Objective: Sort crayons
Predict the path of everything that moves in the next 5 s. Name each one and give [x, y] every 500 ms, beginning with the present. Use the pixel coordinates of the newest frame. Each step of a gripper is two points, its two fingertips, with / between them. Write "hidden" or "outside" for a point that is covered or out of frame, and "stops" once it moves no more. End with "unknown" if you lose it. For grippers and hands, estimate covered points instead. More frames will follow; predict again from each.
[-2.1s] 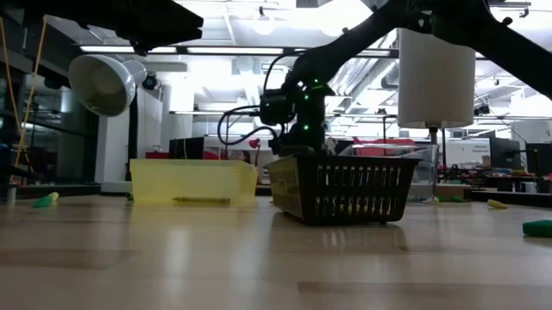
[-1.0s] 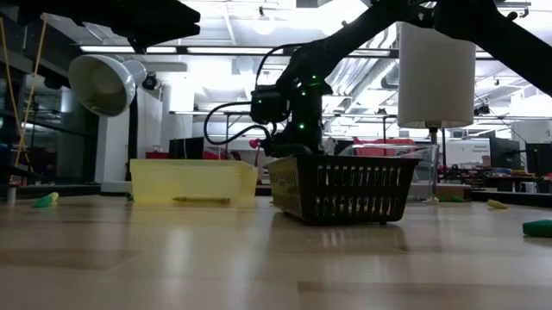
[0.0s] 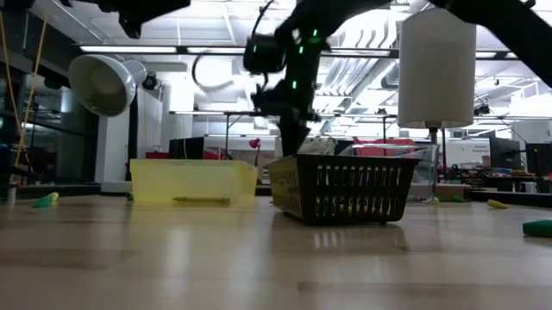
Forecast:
yellow crayon: hidden [271, 112] [289, 116] [307, 119] [325, 123] [321, 116] [321, 116] hidden hidden hidden hidden
robot's left gripper: outside [178, 8]/outside [179, 7]/outside [182, 11]/outside stops
robot's right gripper: [289, 161]/[289, 161] [282, 117]/[282, 117] [317, 85]/[317, 85] [326, 89]/[326, 89] [331, 132]/[331, 132] [327, 125]/[327, 125] [327, 125]/[327, 125] [324, 120]/[331, 130] [324, 111]/[336, 131] [340, 19]/[344, 40] [354, 21]/[357, 42]

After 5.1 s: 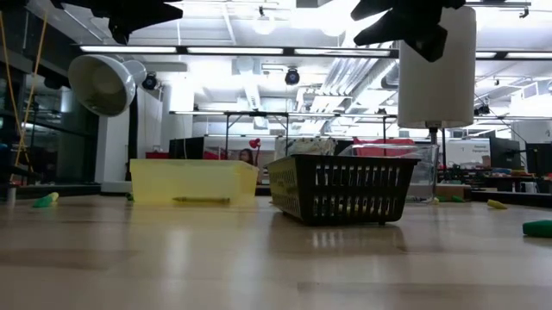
robot's right gripper: [354, 22]/[357, 42] [359, 32]/[363, 51] [360, 33]/[363, 52] [360, 33]/[363, 52] [371, 32]/[373, 54] outside outside outside outside outside outside

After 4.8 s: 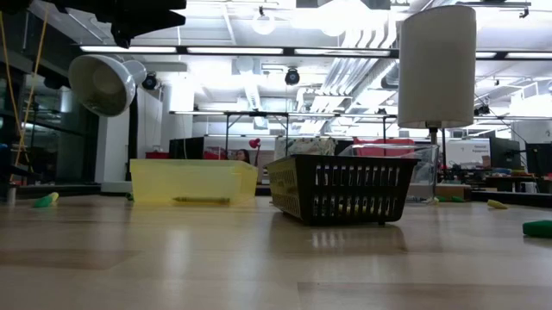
dark gray crayon: hidden hidden [386, 40] [352, 35] [318, 29] [311, 30] [282, 73] [217, 132] hidden hidden hidden
robot's left gripper: [185, 18]/[185, 4] [185, 18]/[185, 4] [184, 24]/[184, 13] [184, 25]/[184, 16] [184, 24]/[184, 15] [184, 24]/[184, 14] [185, 20]/[185, 9] [185, 18]/[185, 8] [185, 18]/[185, 8] [184, 24]/[184, 14] [184, 27]/[184, 17]
robot's right gripper: outside outside [376, 38]/[376, 39] [299, 22]/[299, 23] [310, 19]/[310, 19] [309, 22]/[309, 22] [281, 69]/[281, 69] [216, 129]/[216, 130] [209, 158]/[213, 159] [217, 146]/[231, 145] [280, 114]/[291, 116]

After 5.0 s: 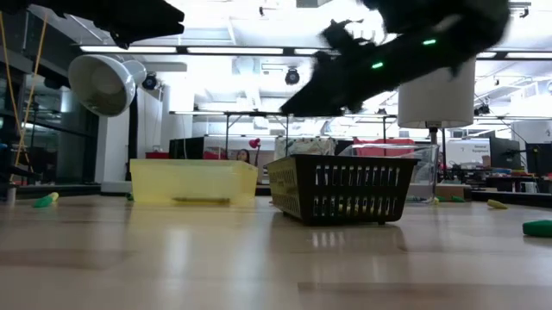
pale yellow crayon: hidden hidden hidden hidden hidden hidden hidden hidden [293, 100] [305, 67] [304, 51]
robot's left gripper: [184, 27]/[184, 17] [193, 54]/[196, 48] [210, 61]/[213, 55] [211, 47]/[213, 40] [210, 46]/[211, 38] [209, 45]/[211, 37] [209, 45]/[211, 37] [201, 43]/[202, 35] [176, 25]/[174, 11] [190, 37]/[192, 27] [199, 24]/[198, 12]
robot's right gripper: [280, 114]/[291, 116] [316, 54]/[321, 64] [317, 79]/[328, 88] [296, 137]/[306, 139] [293, 189]/[303, 189] [302, 199]/[311, 197] [314, 212]/[318, 211] [311, 197]/[311, 196] [281, 135]/[281, 135] [310, 63]/[310, 63] [312, 54]/[312, 54]

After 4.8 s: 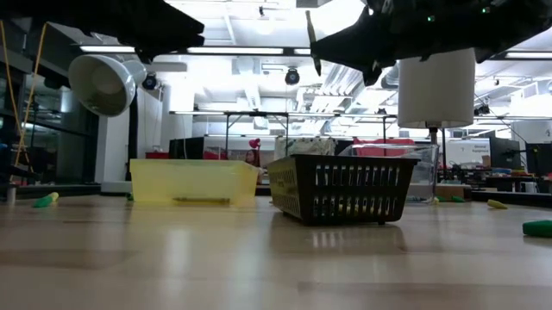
pale yellow crayon: [313, 43] [290, 62] [119, 42] hidden hidden hidden hidden hidden hidden hidden hidden
robot's left gripper: [204, 39]/[203, 29] [194, 13]/outside [193, 15]/[193, 2] [193, 16]/[193, 3] [193, 16]/[193, 3] [193, 16]/[193, 3] [193, 21]/[193, 8] [193, 21]/[193, 8] [194, 23]/[194, 10] [197, 35]/[197, 23] [198, 39]/[199, 27]
robot's right gripper: [312, 52]/[312, 52] [303, 64]/[303, 64] [134, 76]/[134, 76] outside outside outside [42, 120]/[61, 125] [274, 98]/[278, 96] [347, 19]/[349, 32] [381, 14]/[381, 33] outside

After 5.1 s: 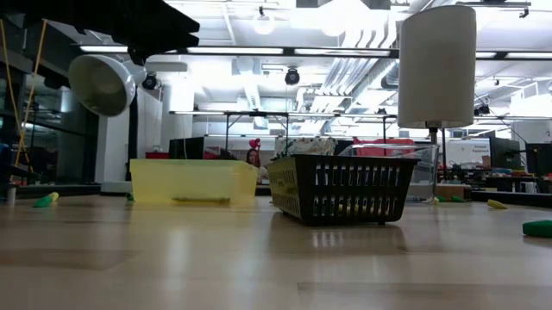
yellow crayon: hidden hidden hidden hidden hidden [327, 94] [333, 126] hidden hidden hidden hidden
robot's right gripper: outside outside outside outside outside [336, 69]/[336, 69] [321, 121]/[321, 122] [339, 160]/[340, 162] [307, 90]/[311, 118] [286, 121]/[289, 123] [289, 203]/[291, 200]

